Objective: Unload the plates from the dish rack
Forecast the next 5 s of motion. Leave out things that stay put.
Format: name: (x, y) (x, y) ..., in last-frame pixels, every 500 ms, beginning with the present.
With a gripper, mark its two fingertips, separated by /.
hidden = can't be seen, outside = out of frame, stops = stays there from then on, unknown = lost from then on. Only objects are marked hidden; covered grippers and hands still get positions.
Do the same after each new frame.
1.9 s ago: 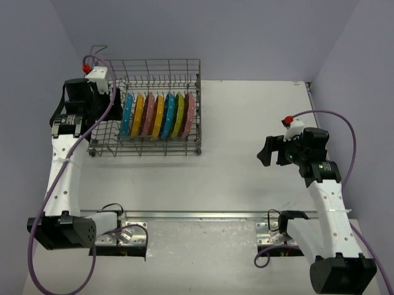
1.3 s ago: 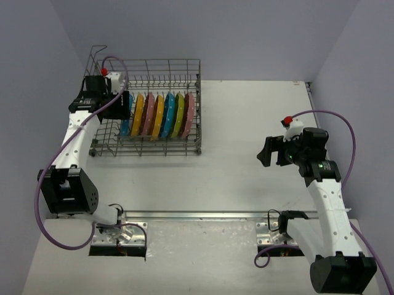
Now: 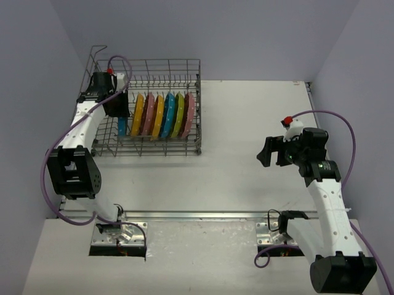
blue polka-dot plate: (122, 114) (117, 92) (136, 93) (159, 132) (174, 136) (183, 136) (201, 127) (249, 103) (250, 114) (245, 110) (247, 114)
robot's left gripper: (124, 115)/(127, 115) (113, 81)/(116, 81) (139, 100)/(141, 104) (155, 145)/(154, 147) (168, 146)/(167, 148) (172, 146)/(171, 148) (171, 129)/(167, 138) (132, 71)/(147, 92) (119, 83)/(143, 101) (123, 95)/(148, 110) (122, 96)/(148, 110)
robot's right gripper: (257, 155)/(276, 152) (257, 149)/(276, 147) (255, 129)/(273, 127) (236, 121)/(243, 128) (197, 130)/(204, 135) (190, 132)/(193, 134) (214, 120)/(215, 122) (265, 104)/(266, 107) (260, 121)/(262, 123) (255, 110)/(257, 112) (256, 117)/(262, 121)

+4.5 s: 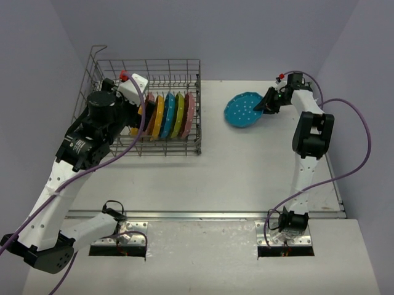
yellow polka-dot plate: (138, 114) (138, 114) (138, 114) (138, 114) (138, 114) (137, 114) (134, 107) (128, 90) (150, 93) (181, 110) (211, 124)
robot's left gripper: (123, 95)/(148, 110) (122, 96)/(148, 110) (122, 105)/(147, 117) (123, 111)/(140, 116) (132, 111)/(143, 114) (138, 114)/(143, 115) (138, 111)/(141, 112) (124, 83)/(127, 84) (163, 101)/(164, 104) (198, 136)/(197, 138) (202, 140)/(200, 142)
robot's right gripper: (255, 110)/(257, 112) (256, 117)/(262, 121) (261, 116)/(276, 121) (268, 97)/(288, 99) (264, 106)/(284, 107) (262, 110)/(281, 111) (260, 107)/(279, 109) (255, 109)/(272, 112) (248, 106)/(261, 109) (226, 111)/(235, 115) (220, 120)/(221, 121)

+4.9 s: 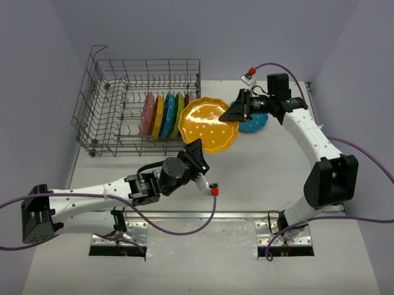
yellow polka-dot plate: (209, 125) (226, 120) (248, 112) stops
robot's left gripper: (202, 140)/(200, 142) (189, 111)/(189, 129) (143, 80)/(162, 100) (129, 91)/(151, 108) (131, 94)/(153, 111) (132, 95)/(154, 112) (131, 97)/(153, 114) (129, 97)/(151, 114) stops
robot's right gripper: (220, 120)/(220, 121) (244, 113)/(245, 114) (262, 109)/(263, 111) (260, 109)/(262, 111) (259, 108)/(264, 112) (262, 108)/(271, 113) (253, 106)/(263, 108) (261, 104)/(274, 106) (257, 116)/(272, 118) (253, 114)/(267, 119) (252, 114)/(265, 118)

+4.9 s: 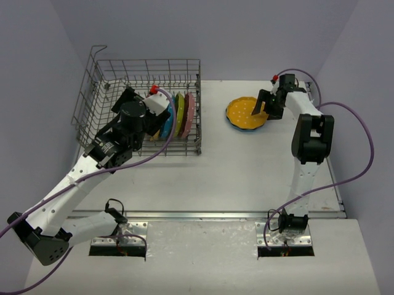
pink polka-dot plate: (148, 114) (148, 114) (148, 114) (147, 113) (145, 112) (143, 108) (143, 88) (188, 125) (203, 134) (218, 127) (243, 114)
robot's left gripper: (128, 98)/(150, 114) (116, 98)/(140, 109) (133, 109)/(146, 114) (144, 114)/(155, 117) (148, 113)/(151, 114) (145, 102)/(148, 103) (155, 101)/(157, 104) (179, 137)/(178, 139) (195, 143)/(193, 145) (194, 129)/(190, 142) (169, 90)/(180, 114)
robot's right gripper: (252, 114)/(265, 118) (252, 112)/(269, 116) (265, 89)/(285, 90) (262, 105)/(282, 107) (262, 107)/(281, 108) (259, 103)/(277, 105) (251, 98)/(266, 102) (232, 100)/(240, 108) (210, 121)/(212, 122) (219, 121)/(220, 121) (263, 103)/(264, 105)

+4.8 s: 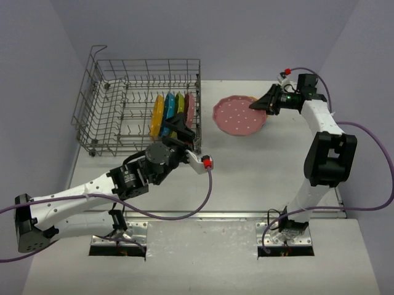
pink polka-dot plate: (240, 115) (248, 111) (251, 110) (248, 109) stops
yellow polka-dot plate: (158, 116) (158, 116) (158, 116) (158, 116) (158, 116) (158, 116) (157, 116) (155, 114) (144, 92) (161, 103) (180, 125)
robot's left gripper: (183, 113)/(185, 134) (148, 77)/(169, 97) (148, 97)/(169, 114) (143, 100)/(165, 116) (129, 101)/(152, 113) (146, 112)/(160, 118) (155, 114)/(164, 118) (157, 117)/(161, 118) (151, 93)/(154, 94) (164, 105)/(166, 108) (176, 134)/(176, 137)
robot's right gripper: (249, 107)/(250, 108) (265, 101)/(266, 103) (266, 104)/(267, 106) (255, 102)/(262, 106) (259, 90)/(277, 93) (265, 92)/(286, 92) (261, 105)/(281, 105) (260, 106)/(280, 107) (257, 102)/(276, 103) (244, 99)/(257, 104) (231, 112)/(238, 119)

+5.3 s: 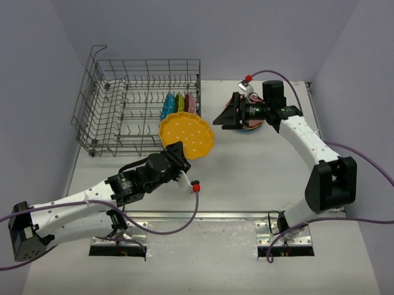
yellow polka-dot plate: (187, 135) (191, 132) (206, 120) (238, 98) (245, 104) (248, 107) stops
robot's left gripper: (182, 143)/(181, 145) (188, 140)/(187, 142) (188, 122)/(185, 139) (159, 74)/(179, 96) (145, 87)/(168, 102) (141, 90)/(165, 103) (141, 90)/(165, 103) (138, 92)/(162, 104) (154, 106)/(168, 112) (163, 112)/(174, 116) (166, 113)/(170, 115)
robot's right gripper: (214, 122)/(222, 127) (204, 130)/(208, 132) (213, 125)/(214, 126) (253, 98)/(254, 100) (259, 106)/(260, 107) (260, 109)/(262, 110) (261, 101)/(268, 107) (261, 100)/(273, 104) (260, 102)/(273, 105) (259, 103)/(276, 106) (260, 102)/(278, 106)

